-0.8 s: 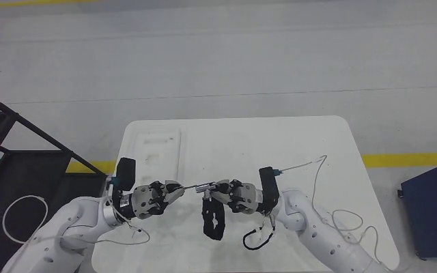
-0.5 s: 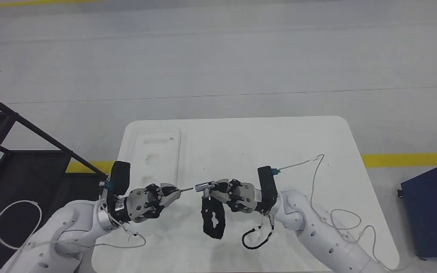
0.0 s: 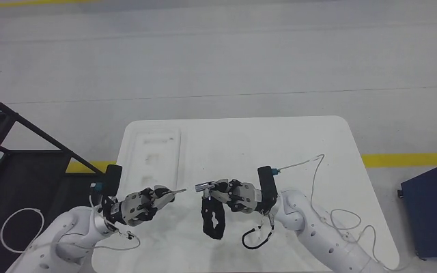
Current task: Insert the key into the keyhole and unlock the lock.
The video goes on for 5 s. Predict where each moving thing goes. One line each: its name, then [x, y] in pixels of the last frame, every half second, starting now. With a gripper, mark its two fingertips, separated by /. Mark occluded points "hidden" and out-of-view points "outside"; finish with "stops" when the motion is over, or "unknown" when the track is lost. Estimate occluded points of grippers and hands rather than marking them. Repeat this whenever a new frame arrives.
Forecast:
silver key: [177, 192] [186, 192] [187, 191] [188, 191] [189, 192] [188, 191] [191, 190] [195, 189] [196, 188] [192, 188] [192, 187]
robot's left gripper: [168, 192]/[168, 192] [177, 192]/[177, 192] [180, 192]/[180, 192] [178, 191]/[178, 192] [181, 194]/[181, 194] [181, 193]/[181, 193] [182, 190]/[182, 190] [186, 190]/[186, 190] [197, 191]/[197, 192] [187, 177]/[187, 177] [185, 178]/[185, 178]

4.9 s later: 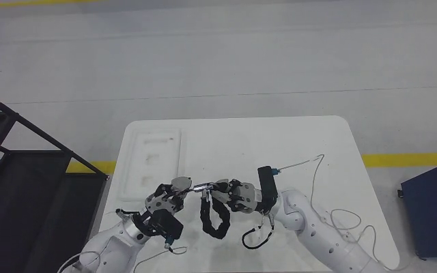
silver key: [190, 190] [196, 178] [202, 167] [197, 166] [195, 164] [199, 163] [213, 162] [227, 158] [240, 155] [246, 154] [241, 158]
black sleeved chain lock: [214, 210] [218, 199] [223, 188] [217, 187] [216, 184] [217, 186] [223, 192] [232, 191] [242, 190] [246, 189] [242, 188]
robot's left gripper: [185, 177]/[185, 177] [172, 164]/[188, 180] [171, 171]/[193, 213] [192, 174]/[206, 220] [207, 184]/[211, 197] [211, 189]/[211, 189] [217, 199]/[217, 199] [201, 200]/[201, 200] [217, 209]/[217, 210] [223, 181]/[230, 198] [191, 134]/[216, 171]
robot's right gripper: [203, 189]/[203, 188] [202, 188]/[202, 187] [217, 167]/[217, 166] [212, 166]/[212, 165] [209, 166]/[209, 165] [214, 165]/[214, 164] [224, 163]/[224, 162] [242, 155]/[242, 155] [256, 158]/[257, 158] [254, 158]/[255, 157] [246, 162]/[247, 161]

